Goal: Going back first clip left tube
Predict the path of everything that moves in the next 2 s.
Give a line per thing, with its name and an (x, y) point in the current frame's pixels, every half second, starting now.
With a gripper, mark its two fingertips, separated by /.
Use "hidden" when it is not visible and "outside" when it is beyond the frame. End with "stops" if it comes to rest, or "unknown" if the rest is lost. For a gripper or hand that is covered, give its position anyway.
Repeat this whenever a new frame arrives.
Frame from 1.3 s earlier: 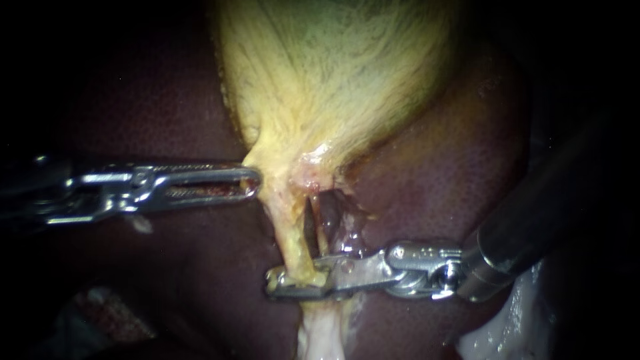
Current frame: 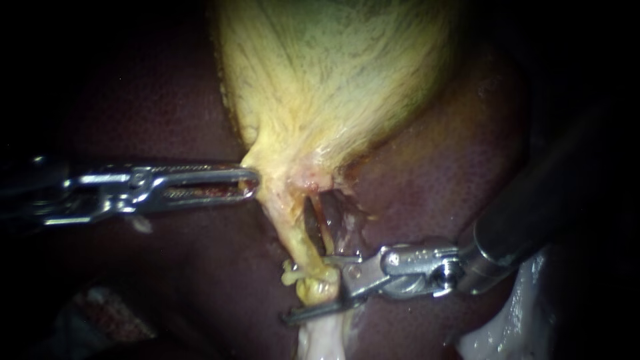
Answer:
left gripper: (258, 184)/(254, 175) (257, 184)/(253, 175) (256, 185)/(252, 175) (256, 184)/(252, 175) (273, 186)/(270, 177)
right gripper: (295, 265)/(283, 318) (306, 251)/(299, 307) (318, 238)/(316, 296) (372, 210)/(369, 271) (392, 202)/(390, 267)

